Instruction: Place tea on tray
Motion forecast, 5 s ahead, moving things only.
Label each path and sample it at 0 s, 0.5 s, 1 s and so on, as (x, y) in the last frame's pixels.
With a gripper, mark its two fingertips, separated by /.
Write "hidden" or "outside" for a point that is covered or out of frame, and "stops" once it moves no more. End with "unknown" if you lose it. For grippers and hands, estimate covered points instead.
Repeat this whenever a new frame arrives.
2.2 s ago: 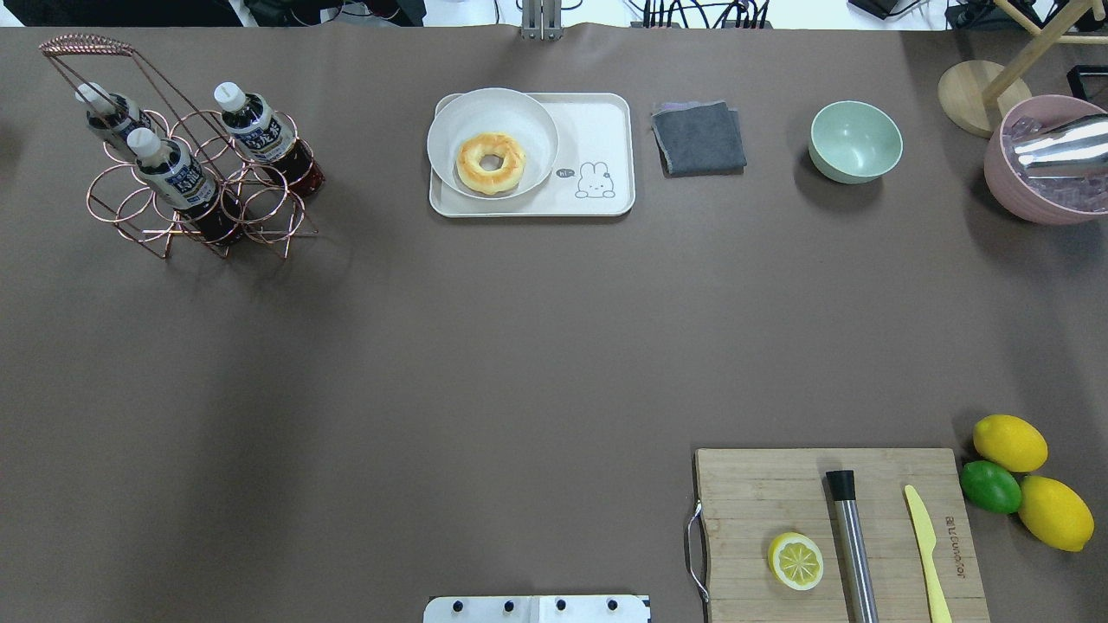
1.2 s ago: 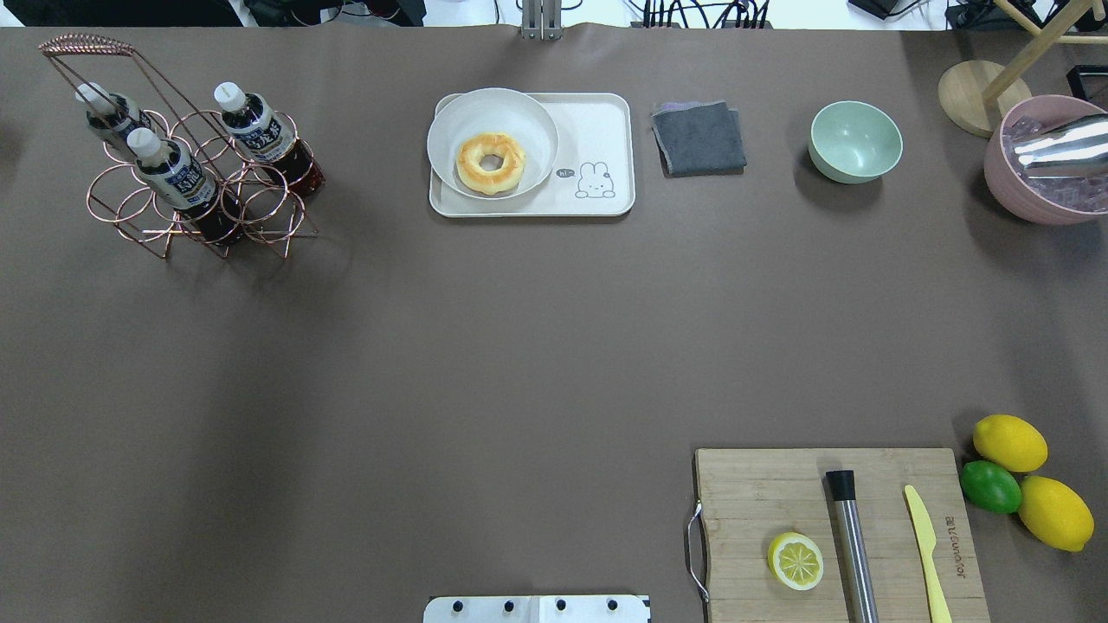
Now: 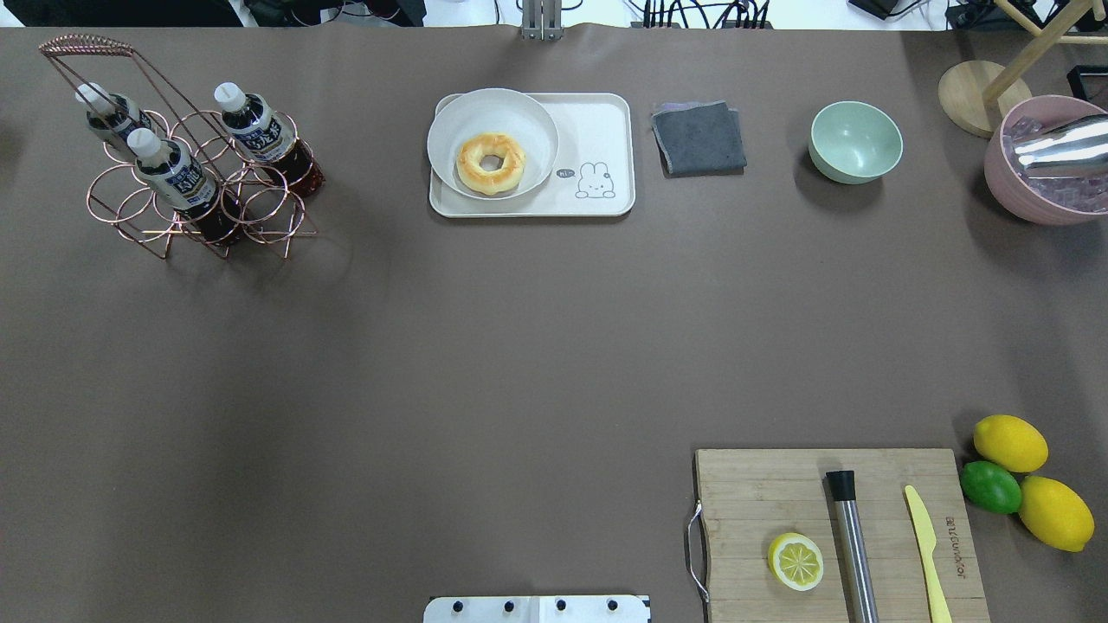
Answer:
tea bottle with white cap: (187, 190) (187, 190) (187, 190) (187, 190) (187, 190) (187, 190) (162, 187) (121, 181) (80, 175) (184, 191) (303, 209)
robot's left gripper: outside outside/(67, 165) (66, 146)/(143, 155) (92, 146)/(160, 155) (121, 149)/(178, 156) (138, 152)/(163, 155) (115, 121)/(141, 124) (27, 63)/(55, 66) outside/(13, 109) (102, 94)/(138, 95) (257, 147)/(290, 146)

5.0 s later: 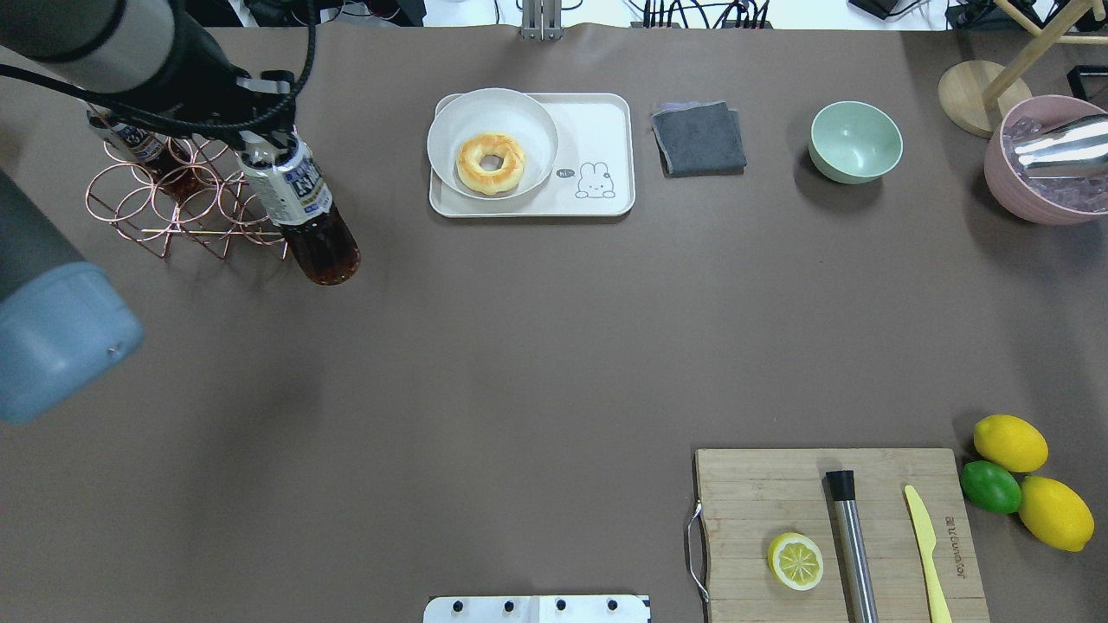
tea bottle with white cap: (301, 208) (419, 263) (484, 308) (521, 347) (530, 356) stops
robot's left gripper: (253, 146)/(287, 145) (430, 237)/(460, 234) (493, 295)/(521, 292) (500, 310)/(527, 307) (482, 311)/(547, 305) (419, 272)/(493, 269) (316, 228)/(390, 228) (223, 216)/(298, 220) (206, 219)/(282, 225) stops
robot's right gripper: outside outside outside outside (1071, 220)/outside (821, 211)/(887, 217) (585, 294)/(665, 306) (518, 343)/(599, 355) (499, 351)/(572, 361) (494, 338)/(554, 347) (501, 332)/(552, 339)

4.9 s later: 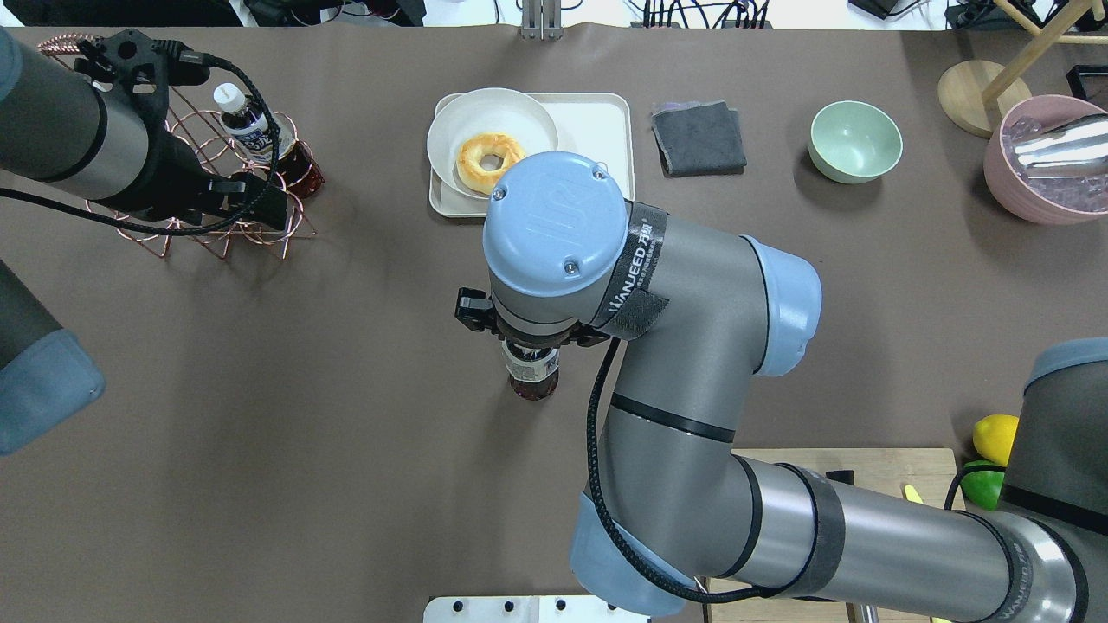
tea bottle with white cap: (530, 356) (530, 356) (550, 294) (603, 134) (614, 101) (609, 103) (594, 107) stops
robot's left gripper: (204, 218)/(281, 224) (197, 226)/(272, 232) (165, 234)/(242, 240) (78, 277)/(160, 284) (67, 283)/(150, 290) (67, 282)/(150, 289) (65, 281)/(149, 288) (44, 272)/(130, 278) outside/(27, 243) outside outside
robot's right gripper: (499, 334)/(552, 341) (513, 325)/(543, 329) (547, 240)/(577, 244) (592, 86)/(619, 88) (596, 55)/(621, 56) (583, 53)/(608, 54) (577, 61)/(604, 62) (571, 55)/(641, 58) (781, 120)/(854, 114) (1030, 192)/(1097, 170) outside

